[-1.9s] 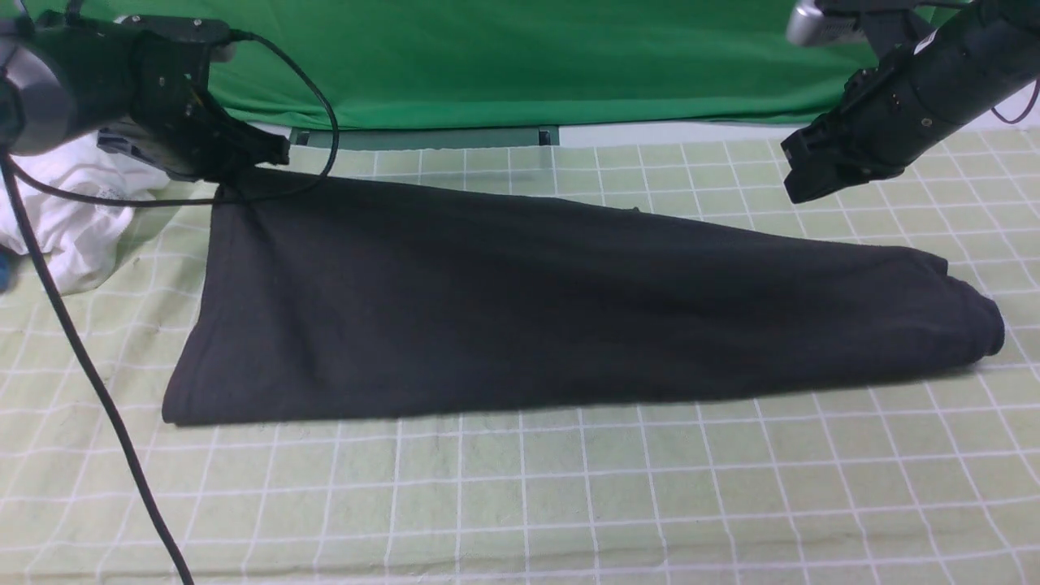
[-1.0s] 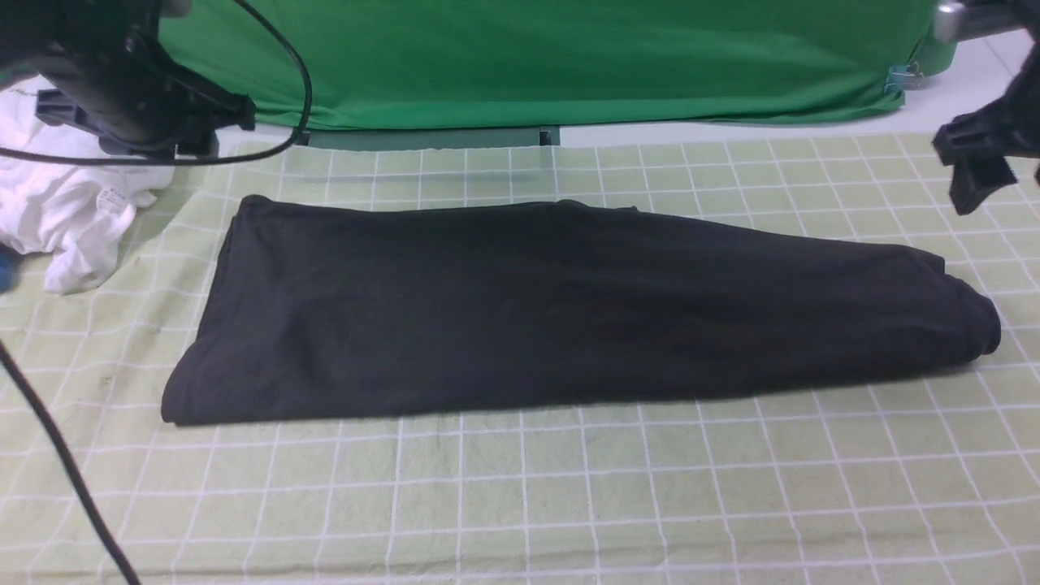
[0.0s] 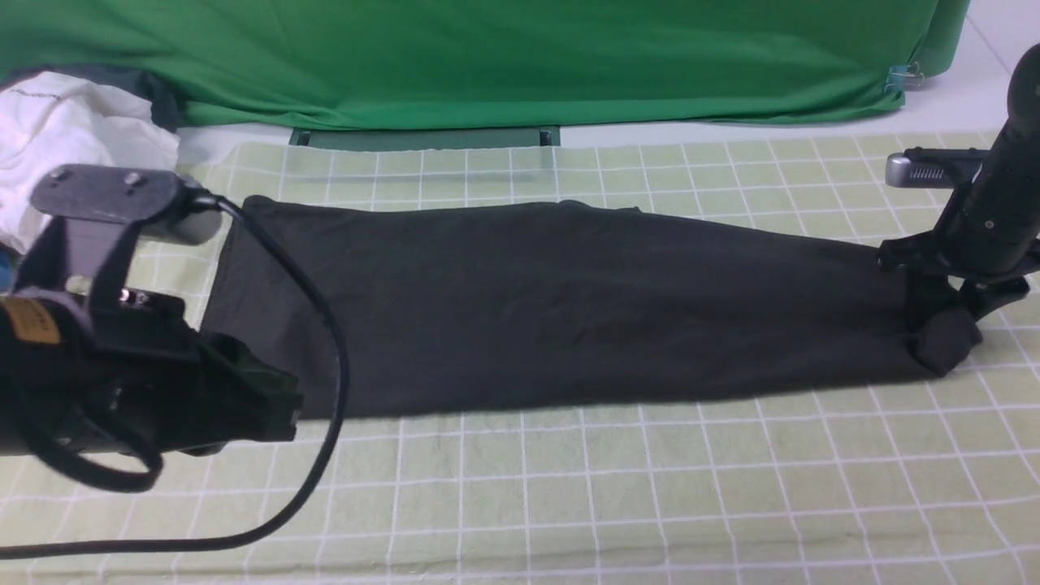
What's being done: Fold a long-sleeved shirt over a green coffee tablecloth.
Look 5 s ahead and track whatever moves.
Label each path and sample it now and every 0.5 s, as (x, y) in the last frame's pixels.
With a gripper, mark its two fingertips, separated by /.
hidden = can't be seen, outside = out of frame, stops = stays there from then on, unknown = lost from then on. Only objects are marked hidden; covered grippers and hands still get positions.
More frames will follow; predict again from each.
dark long-sleeved shirt: (535, 307) (618, 310) (594, 301) (546, 307) (503, 317) (497, 317) (496, 317) (496, 317) (496, 317) (488, 315) (484, 314)
robot's left gripper: (280, 392)/(280, 392) (184, 399)/(184, 399) (160, 389)/(160, 390) (93, 360)/(95, 361) (14, 357)/(16, 357) (15, 353)/(17, 353) (116, 365)/(118, 365) (276, 289)/(294, 287) (310, 315)/(353, 312) (304, 246)/(306, 247) (292, 210)/(314, 216)
robot's right gripper: (912, 325)/(952, 326) outside (941, 153)/(946, 154) (517, 191)/(521, 192) (346, 248)/(351, 249) (294, 282)/(354, 291) (499, 134)/(508, 131) (670, 200)/(671, 200) (686, 250)/(688, 249) stops

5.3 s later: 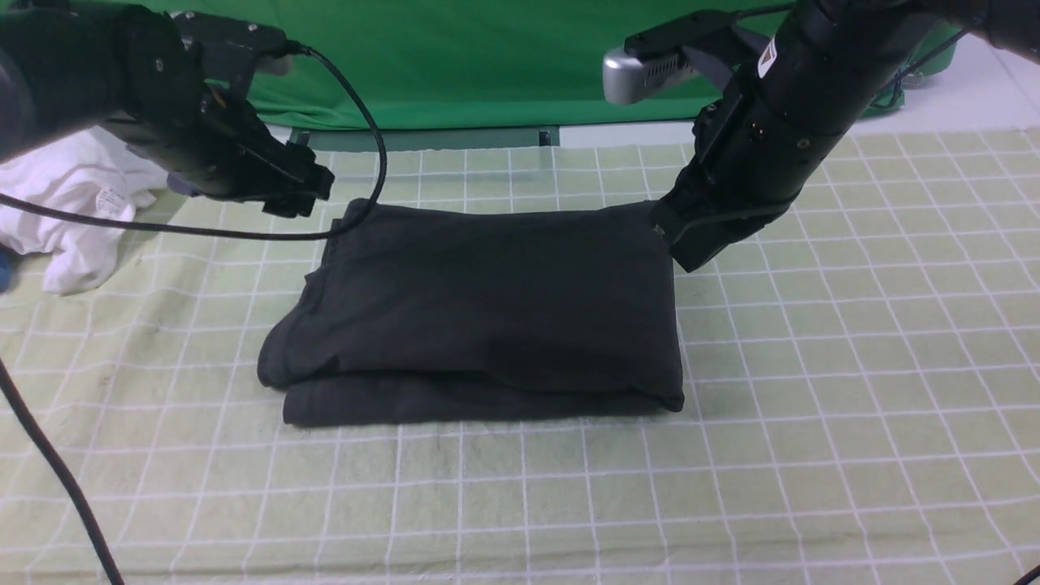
robot's left gripper: (252, 191)/(307, 204) (235, 330)/(288, 337) (293, 357)/(313, 359) (286, 366)/(290, 367) (262, 355)/(305, 358) (182, 282)/(201, 283) outside outside outside outside (28, 430)/(31, 430)
robot's right gripper: (679, 256)/(680, 255) (673, 261)/(675, 260) (673, 265)/(675, 264) (674, 266)/(675, 265) (675, 264)/(677, 262) (790, 90)/(791, 89) outside outside outside outside outside

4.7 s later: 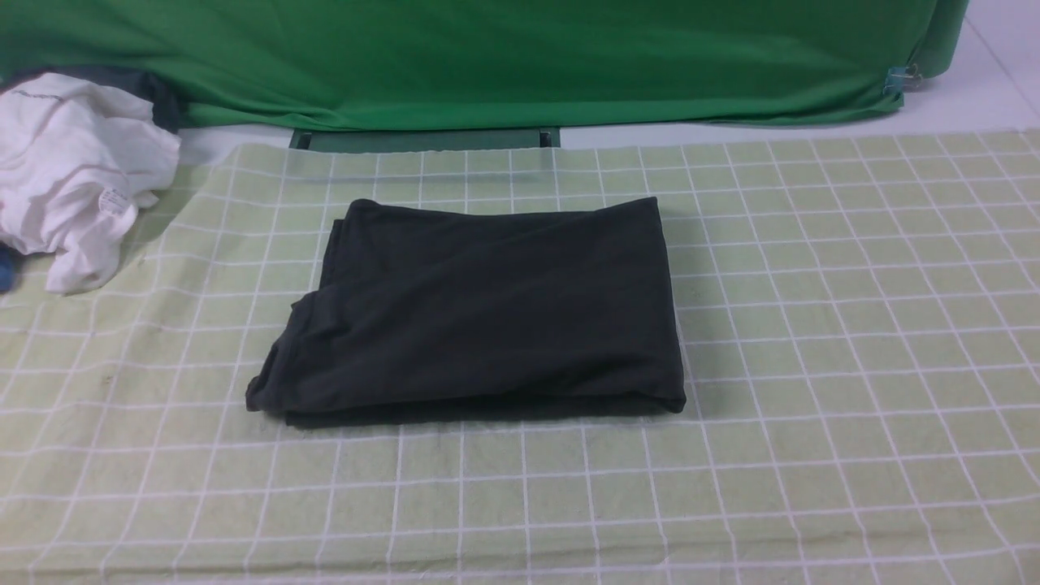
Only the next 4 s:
robot's left gripper: outside (46, 461)/(48, 462) (50, 493)/(53, 493) stops

